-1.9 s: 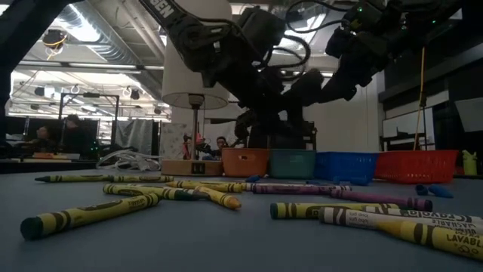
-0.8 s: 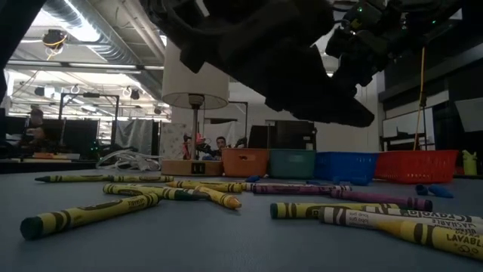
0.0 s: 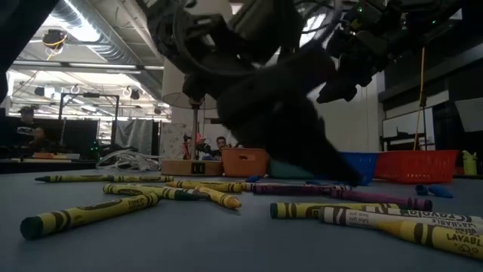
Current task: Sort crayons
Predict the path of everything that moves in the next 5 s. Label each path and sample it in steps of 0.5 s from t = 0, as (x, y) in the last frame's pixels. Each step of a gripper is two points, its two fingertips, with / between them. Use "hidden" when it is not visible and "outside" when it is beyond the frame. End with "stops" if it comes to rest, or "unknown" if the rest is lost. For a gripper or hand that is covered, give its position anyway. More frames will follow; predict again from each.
purple crayon: (381, 199) (381, 199) (380, 196) (367, 179) (305, 113) (254, 119) (245, 126) hidden hidden hidden hidden
robot's left gripper: (359, 176)/(359, 176) (349, 207)/(348, 210) (349, 208)/(349, 208) (353, 172)/(353, 172) (294, 111)/(294, 111) (250, 119)/(251, 119) (245, 127)/(247, 127) (242, 128)/(250, 127) (266, 137)/(273, 133) (216, 136)/(222, 132) (170, 132)/(171, 131)
robot's right gripper: (320, 95)/(318, 101) (320, 95)/(318, 102) (320, 95)/(318, 102) (321, 96)/(319, 102) (320, 97)/(318, 103) (320, 97)/(318, 103) (320, 97)/(318, 103) (320, 97)/(318, 103) (320, 97)/(318, 103) (322, 100)/(320, 107) (331, 117)/(328, 123)

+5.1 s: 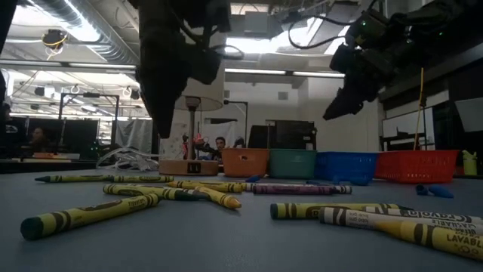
green crayon in yellow wrapper: (140, 179) (140, 179) (140, 179) (140, 179) (140, 179) (159, 179) (243, 144) (262, 103) (281, 63) (291, 48) (290, 48)
robot's left gripper: (164, 139)/(166, 137) (144, 165)/(143, 165) (143, 182)/(142, 183) (149, 180)/(150, 181) (155, 183)/(155, 184) (180, 181)/(180, 181) (259, 137)/(259, 137) (291, 67)/(292, 66) (293, 40)/(293, 39) stops
robot's right gripper: (327, 113)/(324, 118) (322, 108)/(320, 114) (322, 109)/(320, 115) (320, 112)/(320, 117) (316, 108)/(316, 113) (313, 102)/(312, 108) (313, 102)/(312, 107) (316, 84)/(311, 92) (302, 47)/(297, 58) (289, 47)/(288, 57) (288, 37)/(286, 47)

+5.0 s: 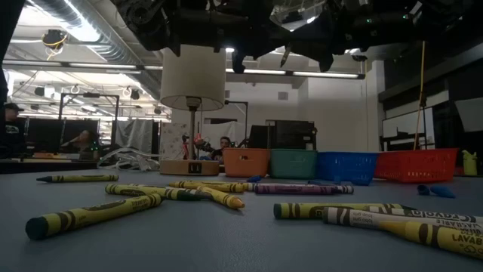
green crayon in yellow wrapper: (290, 48) (288, 50) (288, 52) (288, 54) (288, 55) (289, 55) (288, 55) (286, 56) (285, 57) (306, 73) (342, 99)
robot's left gripper: (293, 37)/(294, 37) (293, 40)/(293, 39) (293, 40)/(294, 39) (293, 43)/(294, 43) (294, 45)/(294, 44) (294, 45)/(295, 45) (293, 47)/(294, 46) (294, 45)/(294, 44) (294, 45)/(294, 44) (292, 49)/(296, 44) (290, 57)/(297, 48)
robot's right gripper: (288, 37)/(286, 47) (281, 44)/(279, 54) (281, 44)/(279, 50) (281, 50)/(280, 57) (283, 55)/(281, 62) (285, 49)/(284, 57) (287, 46)/(284, 57) (282, 57)/(280, 69) (281, 59)/(280, 62) (287, 66)/(286, 68) (338, 104)/(338, 105)

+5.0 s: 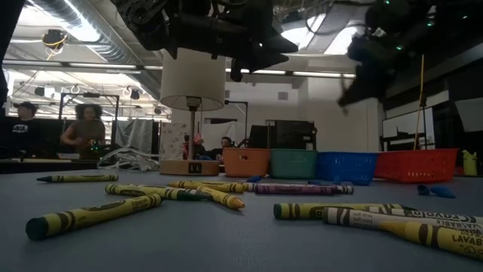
yellow crayon: (207, 186) (207, 186) (207, 186) (207, 186) (207, 186) (207, 186) (207, 186) (202, 187) (260, 139) (308, 90) (328, 82)
robot's left gripper: (290, 57)/(297, 48) (289, 68)/(296, 60) (290, 71)/(296, 63) (275, 117)/(279, 111) (237, 148)/(236, 144) (223, 186)/(220, 185) (223, 193)/(220, 193) (229, 190)/(229, 190) (264, 155)/(264, 154) (321, 72)/(321, 71) (349, 71)/(350, 71)
robot's right gripper: (338, 104)/(338, 105) (385, 128)/(387, 129) (385, 129)/(390, 130) (384, 129)/(390, 130) (384, 129)/(390, 130) (384, 129)/(390, 130) (384, 129)/(390, 130) (384, 129)/(390, 130) (384, 129)/(389, 130) (372, 121)/(377, 123) (366, 117)/(371, 120)

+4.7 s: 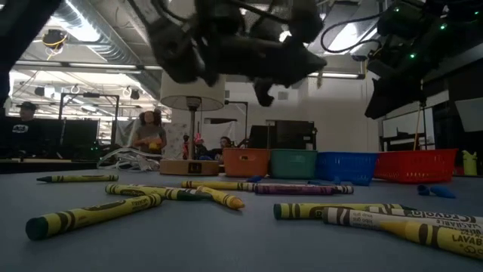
yellow crayon: (321, 69) (333, 91) (330, 111) hidden hidden hidden hidden hidden hidden hidden hidden
green crayon in yellow wrapper: (78, 178) (78, 178) (78, 178) (78, 178) (78, 178) (78, 178) (78, 178) (78, 178) (77, 178) (78, 178) (89, 176)
robot's left gripper: (322, 63)/(322, 62) (339, 85)/(340, 84) (330, 104)/(331, 103) (324, 113)/(332, 107) (350, 101)/(359, 97) (334, 85)/(342, 82) (176, 109)/(180, 109) (86, 147)/(83, 149) (67, 174)/(69, 177) (68, 189)/(71, 190) (81, 187)/(81, 187)

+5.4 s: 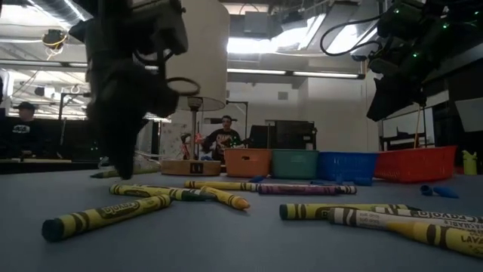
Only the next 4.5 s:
green crayon in yellow wrapper: (125, 172) (216, 129) (263, 63) (266, 57) (266, 57) (266, 57) (266, 57) (266, 59) (265, 62) (288, 80)
robot's left gripper: (124, 179)/(124, 179) (216, 137)/(216, 137) (267, 70)/(267, 69) (270, 62)/(271, 61) (270, 61)/(271, 60) (270, 60)/(271, 59) (271, 60)/(271, 59) (270, 62)/(271, 61) (269, 65)/(271, 62) (266, 72)/(272, 62)
robot's right gripper: (368, 119)/(373, 122) (342, 90)/(345, 97) (325, 39)/(323, 50) (297, 32)/(294, 43) (275, 37)/(272, 48) (268, 38)/(266, 48) (263, 44)/(261, 54) (257, 43)/(255, 53) (256, 49)/(256, 50) (271, 67)/(271, 68)

